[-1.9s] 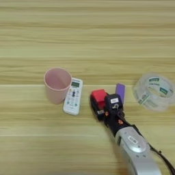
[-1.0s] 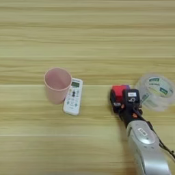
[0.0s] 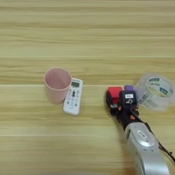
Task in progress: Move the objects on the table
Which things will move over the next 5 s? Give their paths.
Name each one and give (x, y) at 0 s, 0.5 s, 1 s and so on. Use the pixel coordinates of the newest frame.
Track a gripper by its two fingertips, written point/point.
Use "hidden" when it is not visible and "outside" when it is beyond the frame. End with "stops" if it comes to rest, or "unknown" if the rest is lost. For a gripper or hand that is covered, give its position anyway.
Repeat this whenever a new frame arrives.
black robot gripper: (107, 91)/(122, 91) (104, 93)/(125, 91) (100, 93)/(126, 91) (96, 88)/(124, 85) (93, 83)/(121, 80) (77, 88)/(105, 82) (65, 98)/(92, 89) (60, 103)/(86, 93) (60, 105)/(85, 94) (60, 108)/(84, 98) (60, 107)/(84, 98)

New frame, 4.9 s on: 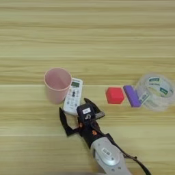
red cube: (115, 95) (115, 95) (115, 95) (115, 95) (115, 95) (115, 95) (117, 94) (119, 93) stops
white remote control: (73, 96) (73, 96) (75, 96) (82, 96) (89, 95) (97, 95) (98, 95) (100, 95) stops
black robot gripper: (60, 107)/(84, 98) (59, 105)/(83, 97) (65, 101)/(86, 95) (73, 100)/(93, 96) (81, 99)/(99, 96) (89, 98)/(105, 97) (88, 98)/(108, 97) (86, 98)/(112, 97) (83, 94)/(110, 92) (80, 90)/(108, 87) (76, 93)/(104, 88)

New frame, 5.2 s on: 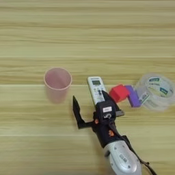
black robot gripper: (74, 95)/(102, 90) (57, 107)/(84, 98) (53, 117)/(78, 106) (48, 117)/(73, 105) (46, 111)/(70, 100) (45, 105)/(69, 95) (44, 98)/(68, 89) (43, 94)/(67, 85) (43, 94)/(67, 85) (45, 94)/(68, 87) (48, 94)/(69, 90)

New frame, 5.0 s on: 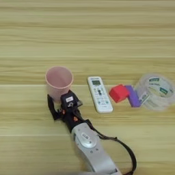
pink plastic cup: (59, 84) (63, 85) (69, 85) (72, 85) (74, 85) (76, 84) stops
black robot gripper: (48, 94)/(69, 90) (51, 95)/(73, 91) (57, 94)/(79, 92) (60, 95)/(83, 91) (61, 95)/(85, 91) (62, 95)/(87, 90) (66, 106)/(92, 100) (70, 103)/(98, 96) (85, 96)/(115, 92) (103, 83)/(133, 81) (107, 75)/(137, 74)

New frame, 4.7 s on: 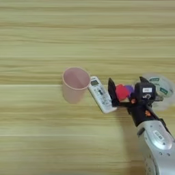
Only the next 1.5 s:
black robot gripper: (110, 78)/(140, 77) (106, 73)/(135, 72) (102, 68)/(130, 68) (99, 65)/(127, 66)

